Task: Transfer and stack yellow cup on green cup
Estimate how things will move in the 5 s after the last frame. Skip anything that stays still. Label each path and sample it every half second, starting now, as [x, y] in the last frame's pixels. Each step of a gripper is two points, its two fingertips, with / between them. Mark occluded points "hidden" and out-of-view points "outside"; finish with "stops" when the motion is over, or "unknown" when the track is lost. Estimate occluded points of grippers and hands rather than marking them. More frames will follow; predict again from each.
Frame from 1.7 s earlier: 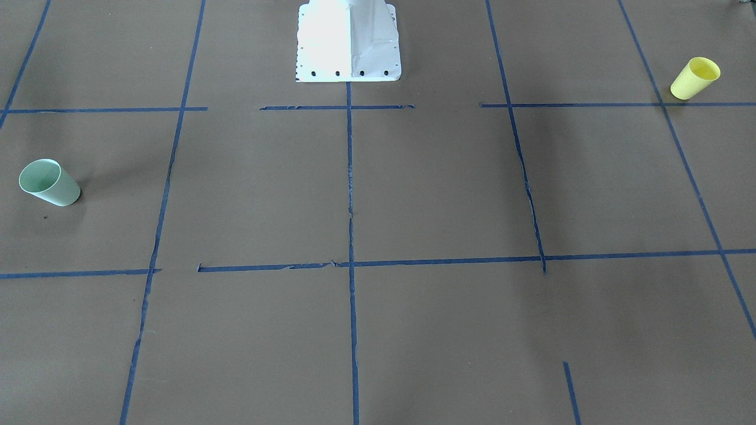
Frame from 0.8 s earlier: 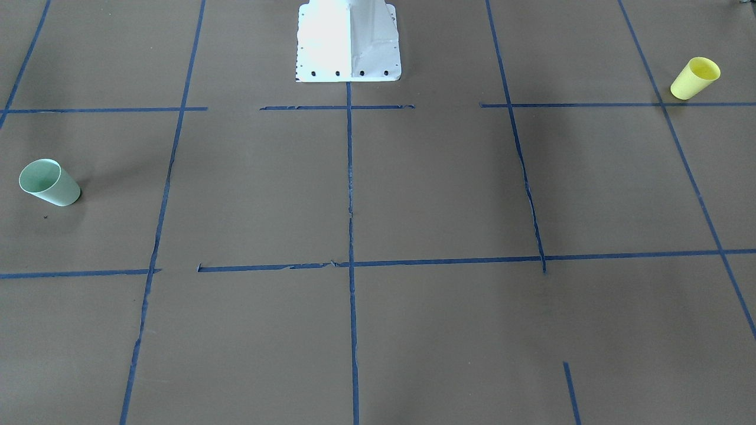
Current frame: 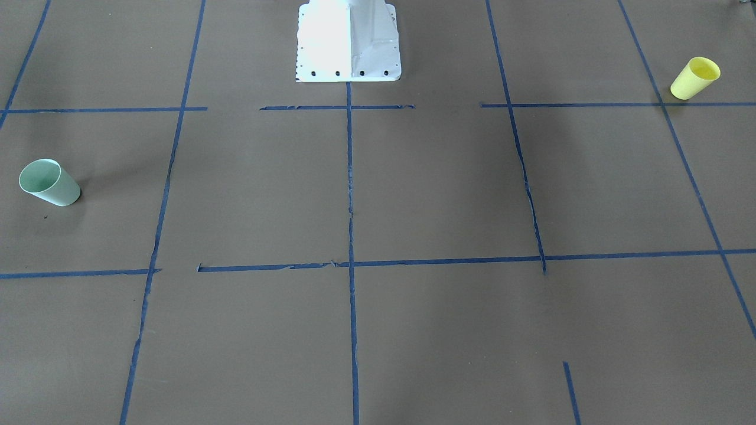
robot's left gripper: outside outside/[739, 158] [747, 150]/[703, 167] [737, 128]/[703, 154] [740, 107]/[718, 139] [720, 82]/[712, 117] [676, 66]/[683, 97] [672, 66]/[684, 94] [667, 72]/[679, 99] [669, 75]/[679, 102] [678, 71]/[687, 97]

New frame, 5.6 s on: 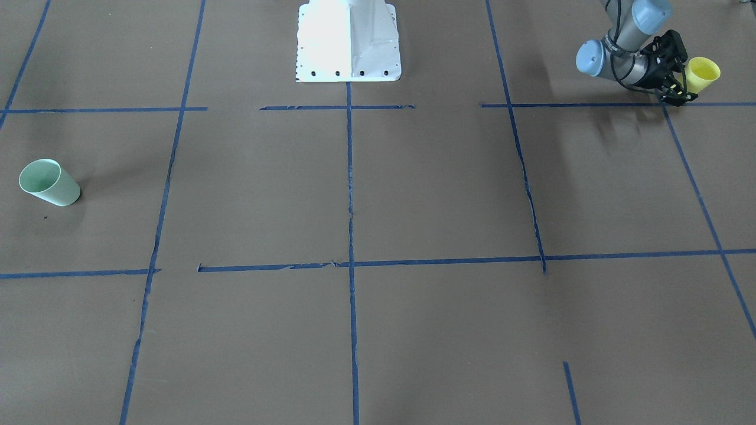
robot's left gripper: [686, 72]/[696, 98] [695, 70]/[704, 97] [698, 70]/[706, 97] [703, 73]/[710, 96] [720, 67]/[727, 89] [746, 62]/[751, 84] outside outside outside outside outside

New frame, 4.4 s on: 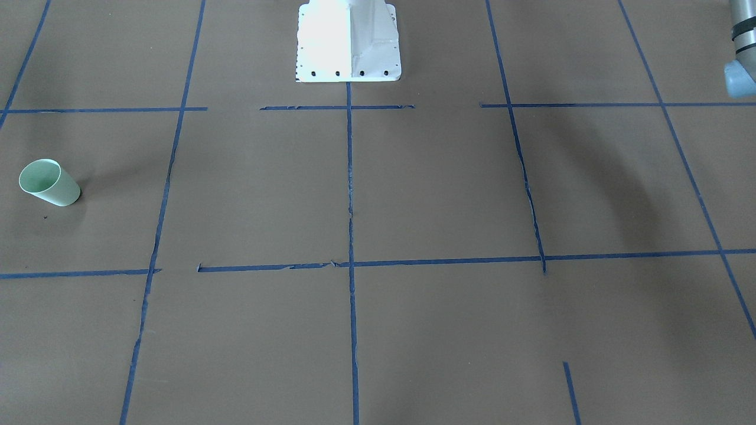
yellow cup: hidden hidden hidden hidden hidden [438, 237] [398, 223] [364, 210] [354, 204] stops
robot's left gripper: outside outside outside outside/[721, 307] [572, 306]/[527, 299] [460, 268]/[417, 266] [406, 247]/[364, 247] [381, 234]/[343, 235] [370, 227]/[333, 227] stops
robot's right gripper: outside outside outside outside outside outside [106, 181]/[51, 190] [178, 212]/[119, 219] [265, 225]/[202, 230] [329, 222]/[268, 223] [338, 220]/[284, 220]

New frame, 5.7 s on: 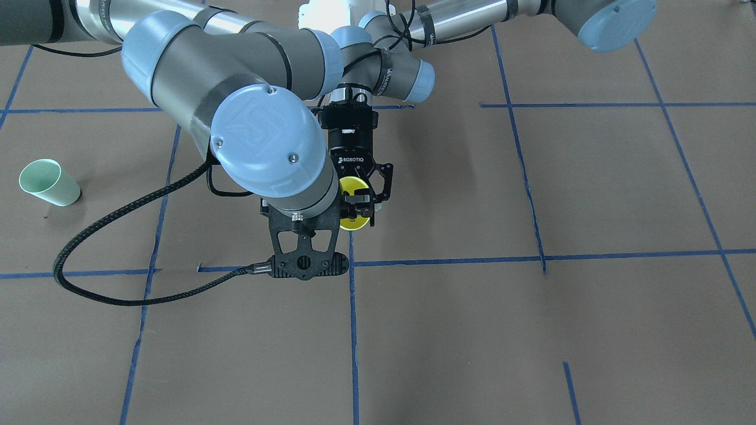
yellow cup: [351, 202] [352, 202] [352, 202] [352, 202] [353, 201] [354, 201] [354, 201] [343, 206] [331, 212] [296, 217] [187, 219]
robot's left gripper: [370, 227]/[332, 227] [370, 226]/[333, 227] [370, 226]/[333, 226] [370, 225]/[332, 226] [370, 225]/[333, 226] [370, 225]/[333, 225] [377, 221]/[326, 221] [382, 222]/[331, 222] [385, 222]/[334, 223] [390, 219]/[339, 220] [416, 241]/[361, 238]
robot's right gripper: [347, 217]/[302, 219] [350, 211]/[311, 213] [342, 201]/[312, 203] [339, 202]/[312, 204] [336, 204]/[310, 206] [329, 204]/[320, 205] [328, 203]/[325, 204] [333, 200]/[330, 200] [335, 193]/[332, 194] [264, 221]/[261, 221] [151, 222]/[148, 223]

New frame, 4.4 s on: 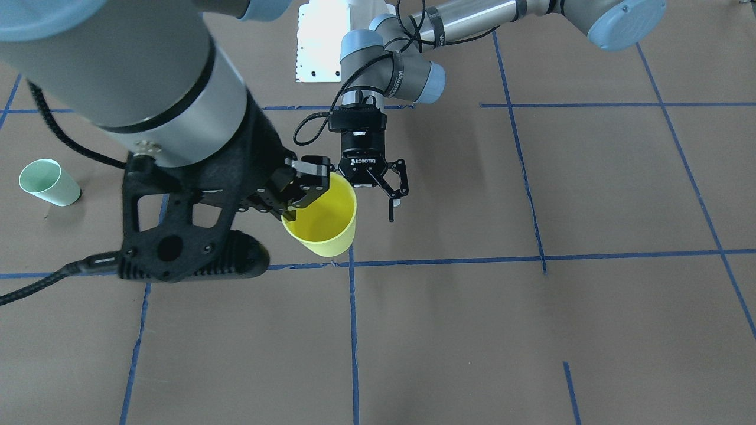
yellow cup: [321, 216] [213, 219] [121, 196] [57, 169] [40, 166] [23, 163] [20, 162] [26, 163] [32, 169] [38, 175] [41, 178]
robot's left gripper: [389, 222]/[339, 223] [405, 230]/[351, 229] [471, 267]/[416, 260] [539, 255]/[484, 251] [576, 224]/[522, 218] [584, 216]/[530, 208] [583, 213]/[529, 204] [582, 212]/[528, 203] [581, 212]/[527, 203] [585, 213]/[531, 201] [668, 216]/[612, 199]
robot's right gripper: [287, 211]/[284, 211] [176, 228]/[173, 228] [79, 199]/[77, 200] [13, 153]/[11, 154] outside outside outside [1, 163]/outside [12, 163]/outside outside outside

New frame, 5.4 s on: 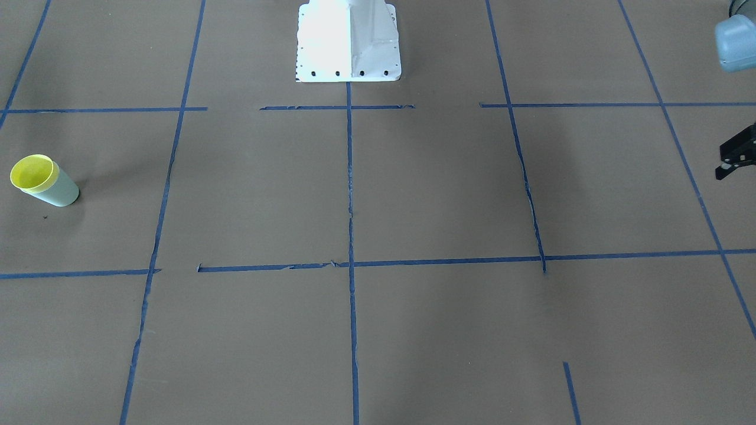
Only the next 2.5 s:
robot's left gripper: outside/[717, 177] outside outside stops

